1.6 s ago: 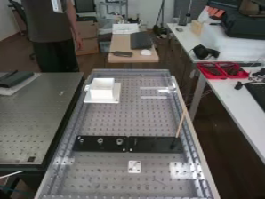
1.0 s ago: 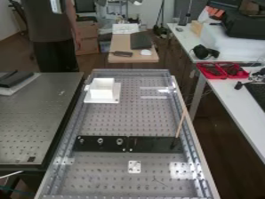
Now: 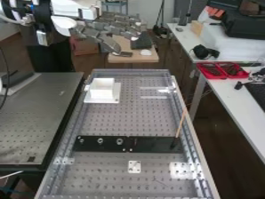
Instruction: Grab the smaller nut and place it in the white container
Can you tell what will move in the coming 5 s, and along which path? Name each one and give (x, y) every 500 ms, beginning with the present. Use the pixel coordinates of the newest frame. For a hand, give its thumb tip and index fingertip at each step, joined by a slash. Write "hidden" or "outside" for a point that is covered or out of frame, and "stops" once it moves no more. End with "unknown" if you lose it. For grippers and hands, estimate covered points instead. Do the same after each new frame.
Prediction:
five-fingered robot hand: (111, 30)/(140, 20) (100, 55)/(128, 46) (90, 79)/(117, 72) (83, 99)/(106, 93) (76, 120)/(96, 114) (72, 131)/(87, 125) (74, 133)/(86, 126) (78, 132)/(87, 126) (79, 135)/(88, 128) (79, 138)/(88, 131) (79, 140)/(89, 133)
human hand, in black glove on the left: outside outside outside outside (27, 25)/(33, 23) (29, 29)/(35, 27) (31, 31)/(37, 29) (33, 31)/(39, 30) (34, 33)/(40, 32) (34, 35)/(40, 34) (34, 36)/(40, 36)

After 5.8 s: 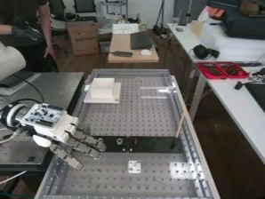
five-fingered robot hand: (79, 141)/(88, 136) (79, 141)/(88, 136) (79, 141)/(88, 137) (80, 141)/(88, 138) (80, 141)/(88, 138) (80, 142)/(88, 138) (80, 142)/(87, 139) (80, 142)/(87, 139) (81, 140)/(88, 138) (84, 132)/(90, 129) (88, 113)/(95, 111)
human hand, in black glove on the left: (34, 36)/(39, 36) (35, 37)/(40, 36) (35, 38)/(41, 37) (36, 38)/(41, 38) (36, 38)/(41, 38) (36, 39)/(41, 38) (36, 39)/(41, 38) (37, 39)/(42, 38) (37, 38)/(42, 37) (38, 32)/(43, 31) (40, 23)/(46, 22)

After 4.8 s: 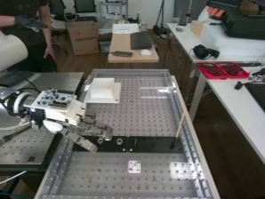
five-fingered robot hand: (86, 125)/(92, 123) (92, 98)/(99, 96) (97, 81)/(103, 79) (101, 73)/(107, 72) (103, 74)/(108, 72) (103, 77)/(110, 75) (103, 78)/(116, 74) (108, 60)/(128, 55) (124, 36)/(150, 28) (145, 27)/(180, 15) (156, 33)/(196, 21)
human hand, in black glove on the left: (39, 27)/(44, 26) (41, 20)/(47, 19) outside outside outside outside outside outside outside outside outside

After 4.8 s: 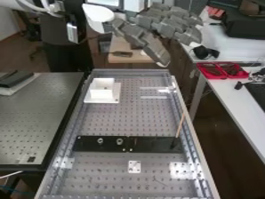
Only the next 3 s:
five-fingered robot hand: (155, 31)/(195, 19) (158, 36)/(198, 24) (154, 35)/(193, 23) (145, 29)/(181, 17) (137, 23)/(170, 12) stops

